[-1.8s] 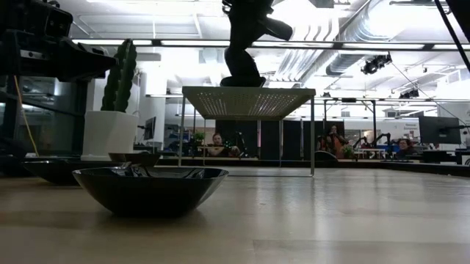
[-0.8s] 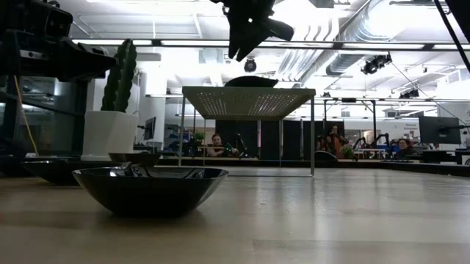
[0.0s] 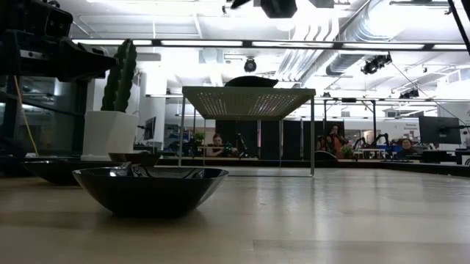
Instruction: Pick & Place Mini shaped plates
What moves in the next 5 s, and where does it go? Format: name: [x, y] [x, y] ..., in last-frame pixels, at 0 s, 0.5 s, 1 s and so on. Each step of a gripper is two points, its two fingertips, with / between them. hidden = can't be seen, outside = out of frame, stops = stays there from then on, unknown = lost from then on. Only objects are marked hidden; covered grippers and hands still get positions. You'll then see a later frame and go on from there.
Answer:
black oval mini plate: [151, 191] [151, 191] [151, 191] [151, 191] [151, 191] [151, 191] [151, 191] [151, 191] [148, 191] [143, 191] [138, 191]
robot's right gripper: [229, 1]/[232, 6] outside outside outside [73, 32]/[101, 60] [59, 78]/[85, 97] [62, 82]/[124, 124] [90, 149]/[129, 148] [112, 198]/[132, 175] [114, 221]/[129, 200] [111, 211]/[119, 202]

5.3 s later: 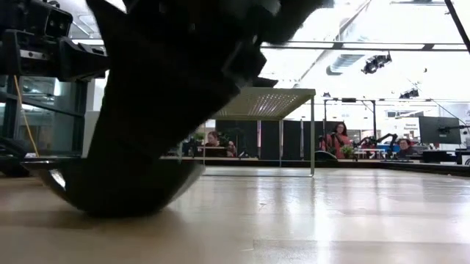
black oval mini plate: [120, 186] [124, 138] [131, 55] [171, 18] [205, 12] [234, 27] [246, 43] [247, 59] [249, 65] [247, 71] [245, 75]
robot's right gripper: [91, 193]/[96, 190] [90, 117]/[90, 117] [96, 25]/[96, 25] outside outside [237, 13]/[237, 13] [247, 39]/[247, 39] [245, 58]/[245, 58] [247, 65]/[247, 65] [247, 68]/[247, 68] [248, 70]/[248, 70]

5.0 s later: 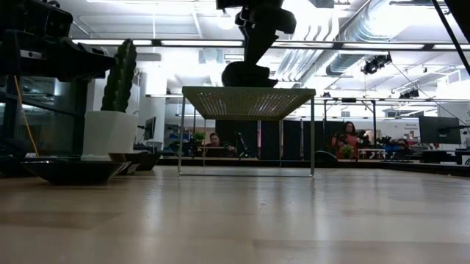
robot's right gripper: [248, 70]/[247, 70] [251, 72]/[249, 70] [254, 61]/[252, 60] [258, 28]/[261, 32] [267, 16]/[270, 22] [293, 45]/[293, 52] [356, 66]/[354, 73] [360, 57]/[356, 65] [376, 49]/[368, 57] [385, 49]/[373, 58] [379, 58]/[369, 66]

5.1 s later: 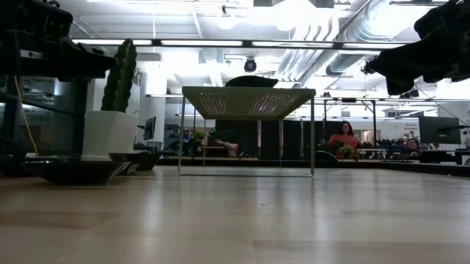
robot's left gripper: [116, 66]/[116, 66] [116, 66]/[116, 66] [116, 64]/[116, 64] [122, 74]/[122, 74] [128, 64]/[128, 64] [139, 40]/[138, 40] [131, 39]/[130, 42] [123, 78]/[125, 76] [119, 109]/[123, 107] [127, 115]/[116, 116] [124, 133]/[111, 136]

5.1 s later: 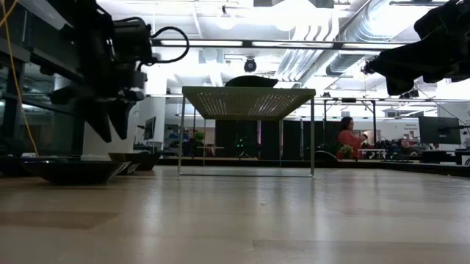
black angular mini plate: [134, 161] [134, 161] [134, 161] [134, 161] [134, 161] [135, 161] [135, 161] [135, 161] [137, 147] [148, 112] [171, 78]
robot's left gripper: [121, 136]/[106, 139] [122, 145]/[107, 149] [127, 151]/[111, 155] [126, 155]/[110, 160] [123, 156]/[114, 159] [123, 156]/[114, 158] [122, 159]/[113, 162] [120, 160]/[118, 160] [126, 143]/[125, 143] [133, 111]/[133, 111] [162, 76]/[162, 76]

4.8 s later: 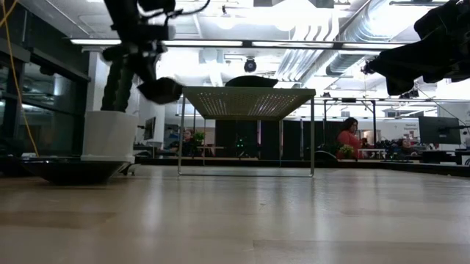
black angular mini plate: [161, 90] [185, 72] [206, 71] [220, 72] hidden hidden hidden hidden hidden hidden hidden
robot's left gripper: [153, 88]/[153, 88] [178, 67]/[178, 67] [193, 73]/[193, 73] [209, 75]/[209, 75] [217, 79]/[217, 79] [223, 87]/[223, 87] [222, 92]/[222, 92] [224, 95]/[221, 97] [224, 95]/[218, 99] [226, 89]/[217, 96] [227, 84]/[217, 91]

